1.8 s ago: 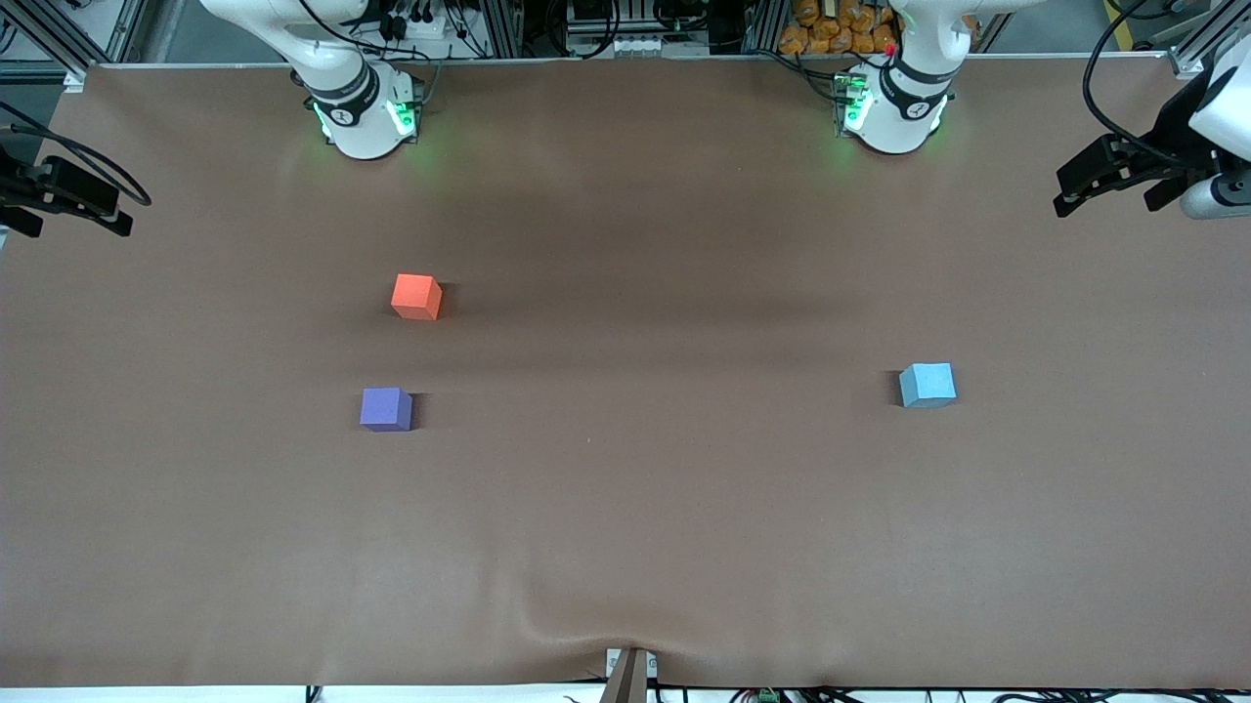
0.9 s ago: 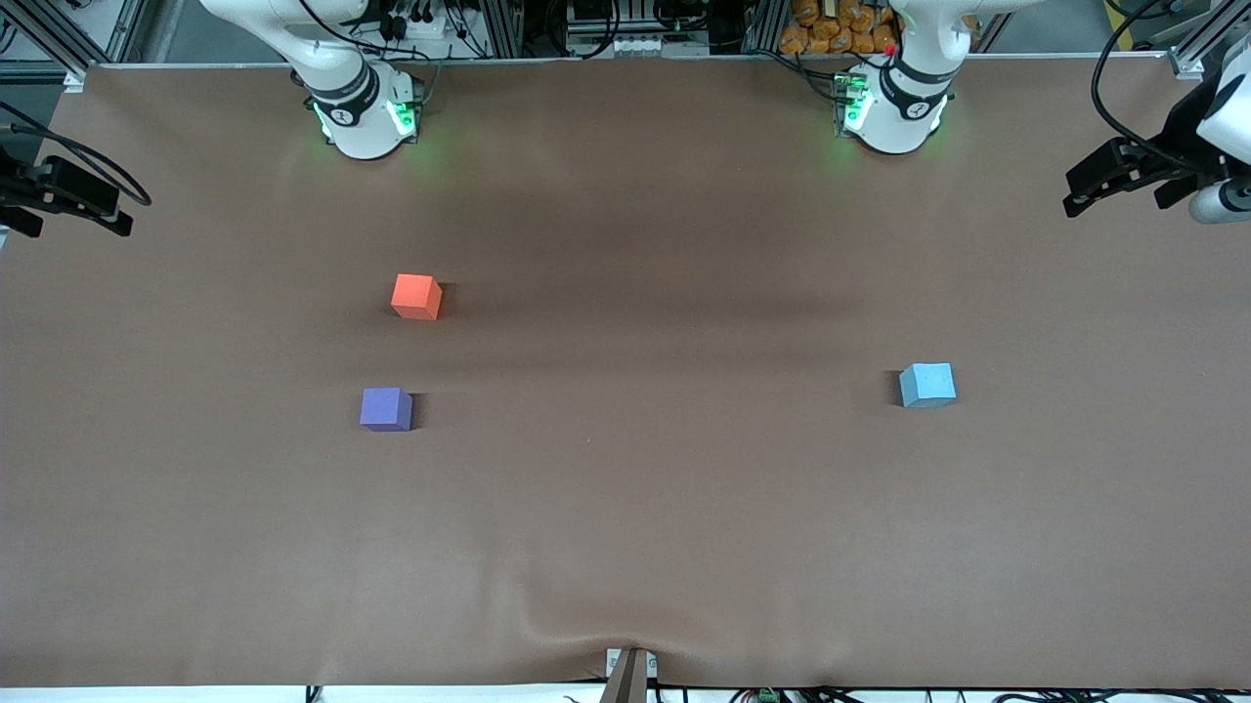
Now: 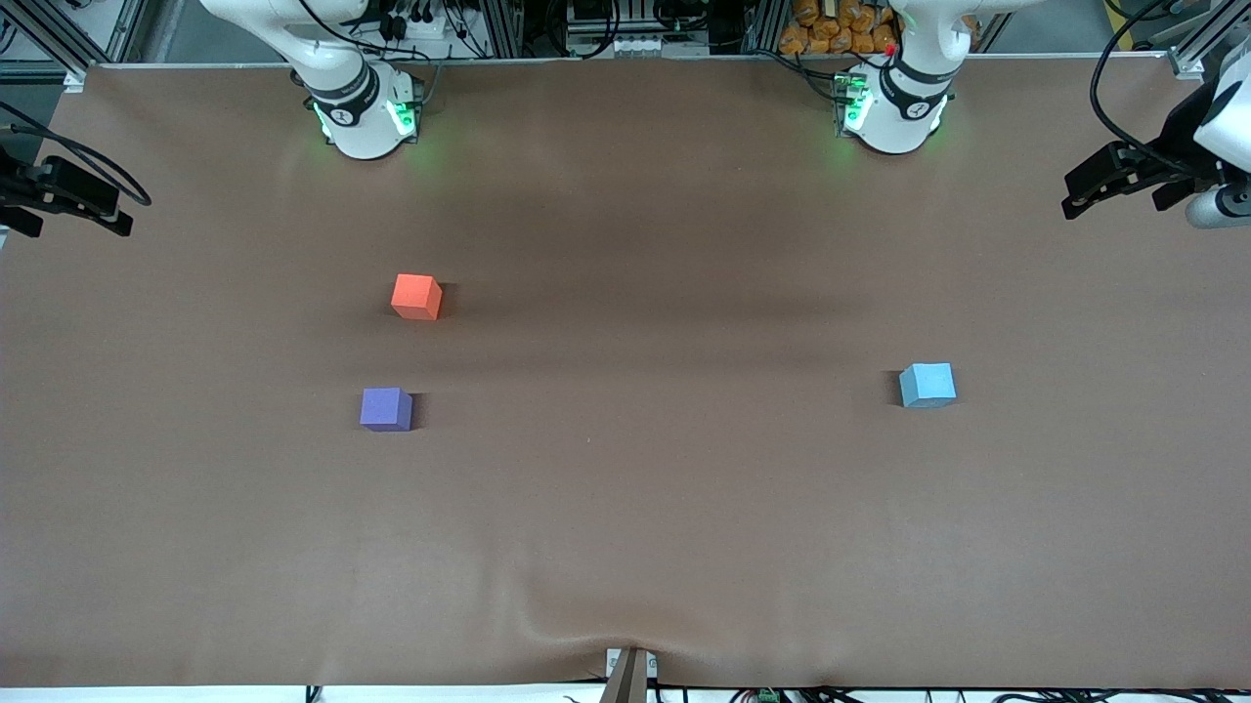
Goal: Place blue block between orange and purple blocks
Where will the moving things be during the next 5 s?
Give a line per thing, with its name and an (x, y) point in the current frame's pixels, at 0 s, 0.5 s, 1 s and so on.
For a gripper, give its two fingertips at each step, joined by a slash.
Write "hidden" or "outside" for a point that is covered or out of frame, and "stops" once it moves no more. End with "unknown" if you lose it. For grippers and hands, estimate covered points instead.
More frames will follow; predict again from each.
robot's left gripper: (1069, 212)/(1152, 203) (1065, 218)/(1148, 209) (1068, 218)/(1150, 209) (1060, 242)/(1139, 233) (1029, 290)/(1102, 282) (989, 335)/(1054, 328) (958, 366)/(1017, 359) (925, 381)/(977, 372) (906, 382)/(957, 373) (900, 382)/(949, 373) (903, 384)/(935, 379)

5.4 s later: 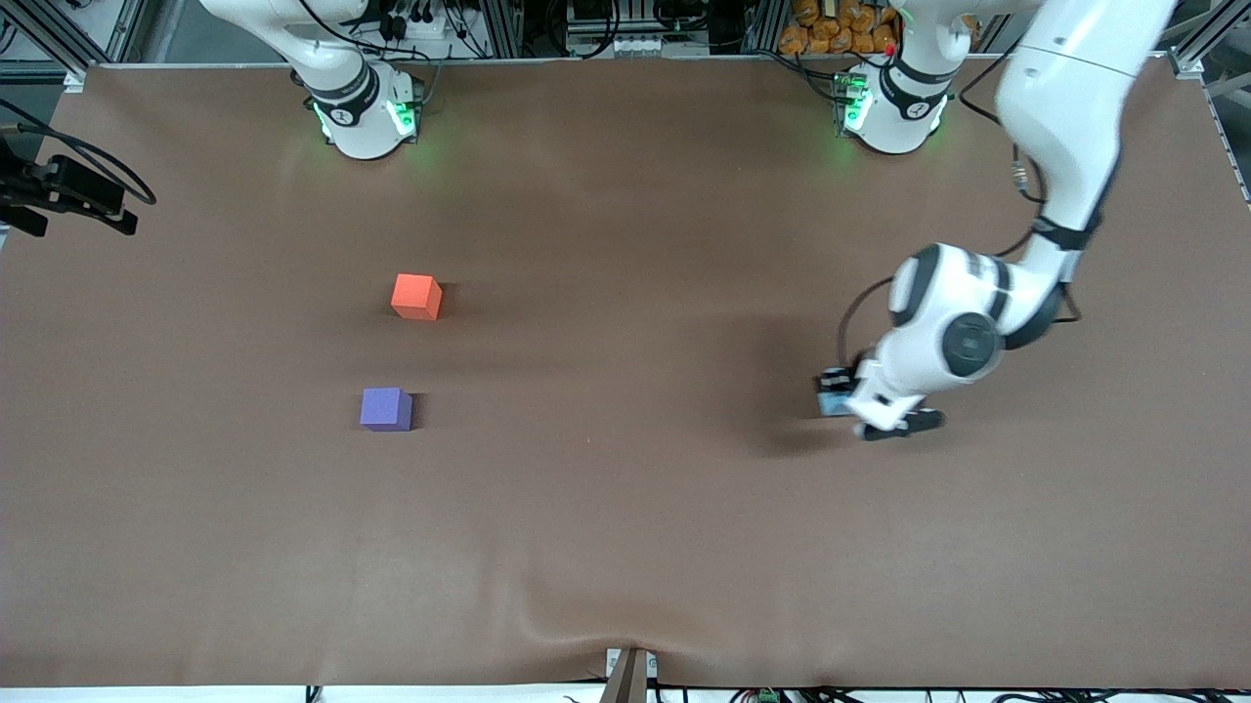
light blue block: (844, 392) (754, 383) hidden hidden (563, 330) stops
robot's left gripper: (825, 387)/(856, 380) (651, 351)/(681, 341) (551, 300)/(582, 294) (544, 313)/(576, 306) (543, 327)/(597, 313) (710, 318)/(778, 296) (954, 311)/(1027, 292) (1056, 240)/(1134, 224) (1070, 213)/(1153, 205) (1064, 205)/(1149, 200) (1070, 201)/(1156, 195)
robot's right gripper: (47, 228)/(131, 227) (48, 228)/(131, 226) (48, 228)/(131, 226) (48, 228)/(131, 226) (57, 233)/(139, 231) (151, 293)/(222, 289) (306, 329)/(368, 326) (447, 352)/(502, 350) (511, 343)/(563, 340) (528, 334)/(579, 331) (535, 331)/(583, 329)

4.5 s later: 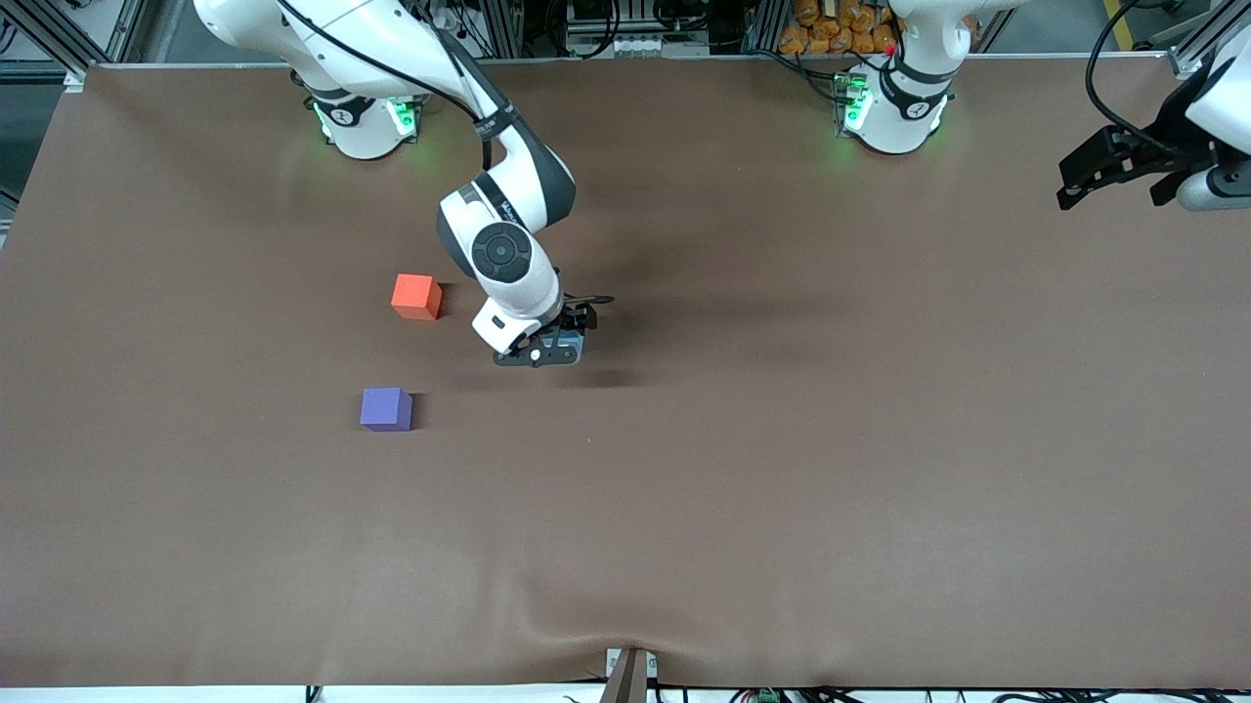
light blue block: (563, 330) (563, 330) (549, 331) (468, 339) (388, 342) (393, 345) stops
robot's right gripper: (528, 333)/(579, 331) (536, 330)/(583, 329) (548, 331)/(575, 330) (433, 333)/(464, 333) (370, 340)/(399, 339) (372, 342)/(400, 341) (374, 343)/(402, 342) (376, 345)/(404, 345) (381, 349)/(408, 348) (354, 345)/(402, 345) (245, 349)/(310, 350)

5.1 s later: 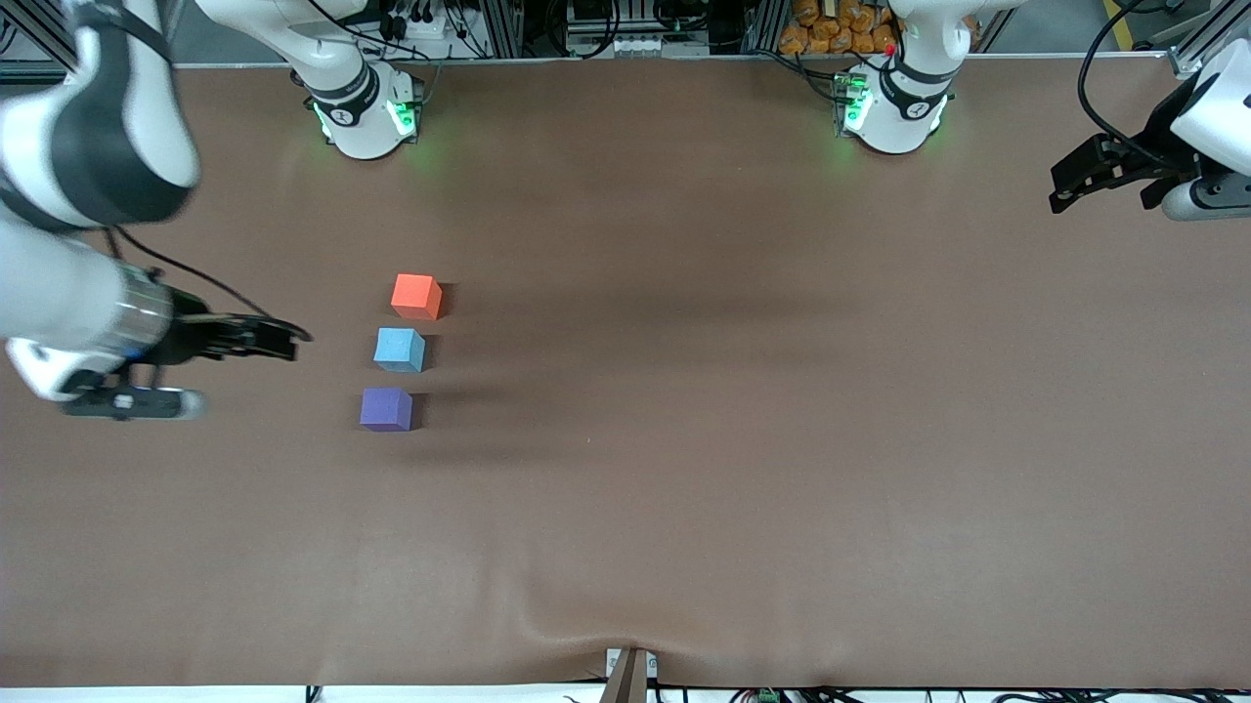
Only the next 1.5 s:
robot's right gripper: (223, 352)/(289, 353) (107, 285)/(179, 287) (99, 214)/(174, 220) (57, 220)/(143, 221)

